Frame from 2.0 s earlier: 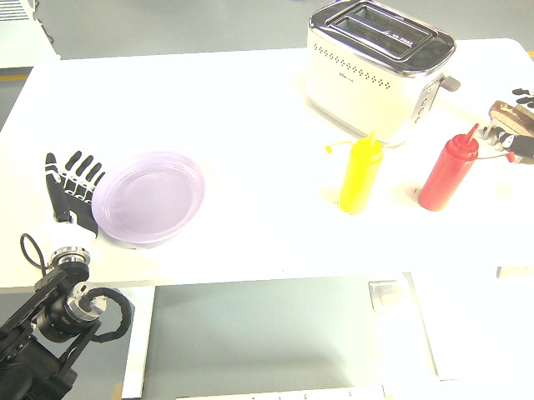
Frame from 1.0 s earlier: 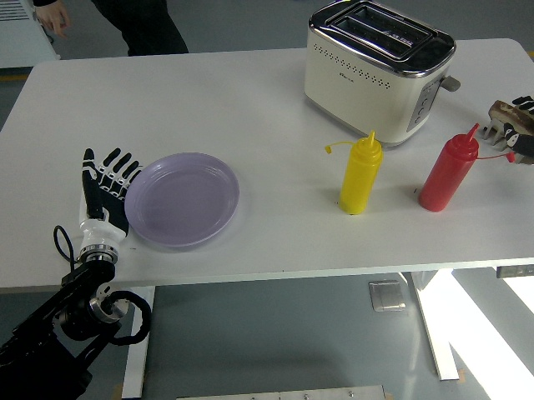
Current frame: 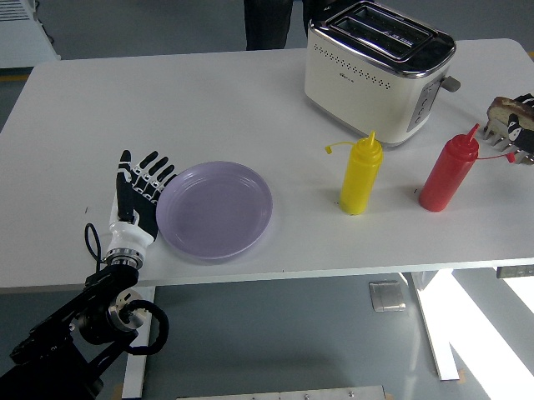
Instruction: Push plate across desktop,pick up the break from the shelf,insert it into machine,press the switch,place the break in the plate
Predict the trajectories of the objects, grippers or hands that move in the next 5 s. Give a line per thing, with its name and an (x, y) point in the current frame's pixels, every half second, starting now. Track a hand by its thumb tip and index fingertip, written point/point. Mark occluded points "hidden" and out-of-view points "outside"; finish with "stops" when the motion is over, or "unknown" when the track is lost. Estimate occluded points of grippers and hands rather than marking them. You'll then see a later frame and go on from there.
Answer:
purple plate: (214, 210) (220, 212) (224, 214) (233, 215) stops
slice of bread: (512, 119) (514, 114) (515, 102) (512, 81) (509, 38) (510, 8) (496, 4) (436, 7) (404, 11) (391, 18) (385, 21)
left robot hand: (127, 152)/(155, 153) (133, 152)/(163, 154) (138, 152)/(167, 155) (149, 151)/(178, 154) (136, 142)/(165, 143) (84, 120)/(118, 118) (25, 108)/(60, 104) (0, 106)/(23, 99) (0, 112)/(0, 101) (0, 128)/(0, 113) (0, 137)/(0, 118)
right robot hand: (512, 117)/(516, 101) (520, 107)/(524, 93) (528, 88)/(532, 77) (532, 62)/(532, 52) (532, 23)/(532, 15) outside outside outside outside (392, 0)/(399, 0) (390, 0)/(396, 0)

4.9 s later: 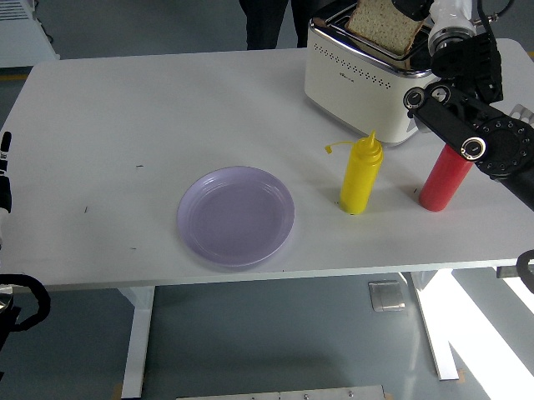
slice of bread: (385, 20) (385, 23) (382, 28) (376, 32) (373, 34) stops
left robot hand: (0, 136)/(0, 118) (0, 142)/(0, 119) (0, 145)/(0, 120) (0, 147)/(0, 121) (0, 150)/(0, 122) (0, 152)/(0, 125) (0, 154)/(0, 126) stops
right robot hand: (390, 0)/(396, 0) (390, 0)/(395, 0) (385, 4)/(390, 0) (373, 17)/(380, 9) (363, 13)/(373, 7) (459, 46)/(469, 32) (515, 30)/(511, 22) (503, 15)/(485, 13) (483, 59)/(467, 56) (469, 81)/(453, 79) (459, 91)/(443, 90)

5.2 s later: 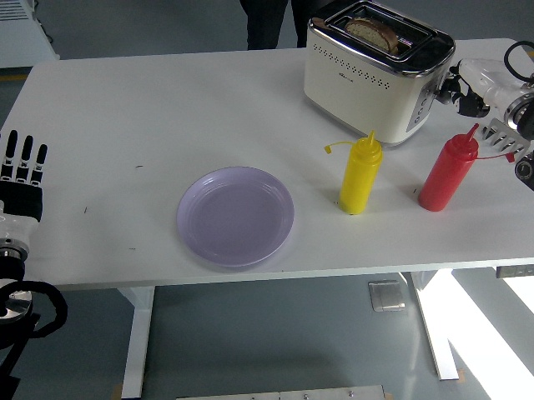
slice of bread: (371, 41) (370, 46) (370, 46) (372, 36) (372, 36) (372, 36) (372, 36) (372, 36) (372, 36) (373, 33) (374, 27)
gray toaster lever: (443, 97) (438, 105) (438, 105) (449, 87) (449, 87) (449, 87) (449, 87) hidden hidden hidden hidden
left robot hand: (0, 155)/(0, 129) (0, 155)/(0, 129) (0, 156)/(0, 130) (0, 158)/(0, 133) (0, 159)/(2, 135) (0, 159)/(5, 135) (0, 160)/(6, 136) (0, 160)/(9, 136) stops
right robot hand: (456, 97)/(440, 95) (451, 107)/(435, 103) (451, 107)/(435, 104) (482, 65)/(466, 62) (478, 11)/(466, 10) (415, 0)/(414, 0) (377, 11)/(379, 0) (357, 26)/(369, 7) (354, 39)/(367, 12) (366, 28)/(372, 13) (370, 12)/(375, 3)

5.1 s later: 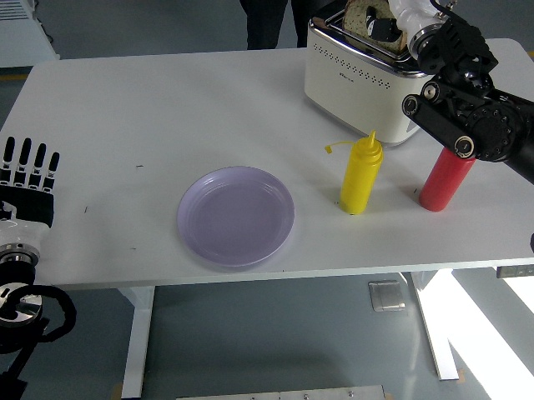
slice of bread: (375, 26) (379, 13) (381, 4) hidden (314, 61) (259, 138) (248, 177) (246, 185) (242, 199) (242, 207) (240, 210)
left robot hand: (0, 162)/(11, 138) (0, 162)/(8, 138) (0, 163)/(4, 139) (0, 164)/(0, 140) (0, 166)/(0, 142) stops
right robot hand: (370, 9)/(375, 0) (375, 0)/(380, 0) outside outside outside (261, 97)/(256, 80) (249, 141)/(244, 127) (248, 150)/(244, 137) (242, 165)/(237, 152) (238, 174)/(232, 160) (233, 178)/(227, 165)

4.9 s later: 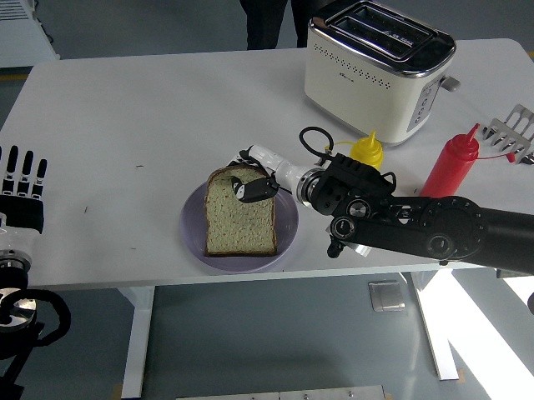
purple plate: (239, 222) (239, 223) (239, 223) (239, 225) (238, 235) stops
slice of bread: (241, 212) (236, 205) (235, 203) (234, 203) (232, 212) (230, 212) (228, 212) (229, 215) stops
right robot hand: (234, 179)/(229, 166) (229, 176)/(222, 161) (229, 175)/(221, 159) (229, 175)/(220, 159) (226, 182)/(218, 167) (222, 184)/(217, 166) (214, 188)/(216, 165) (206, 185)/(213, 153) (201, 127)/(207, 85) (198, 53)/(204, 8) outside

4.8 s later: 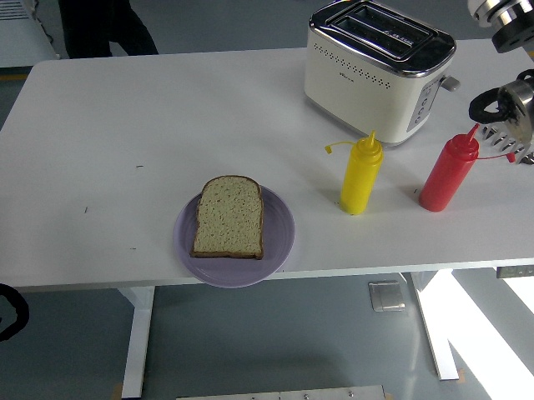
left robot hand: outside outside (0, 158)/(0, 129) (0, 158)/(0, 132) (0, 160)/(0, 134) (0, 165)/(0, 140) (0, 161)/(0, 135) (0, 147)/(0, 121) stops
right robot hand: outside outside outside (532, 68)/(532, 46) (529, 72)/(532, 50) (528, 79)/(532, 56) outside outside outside outside outside

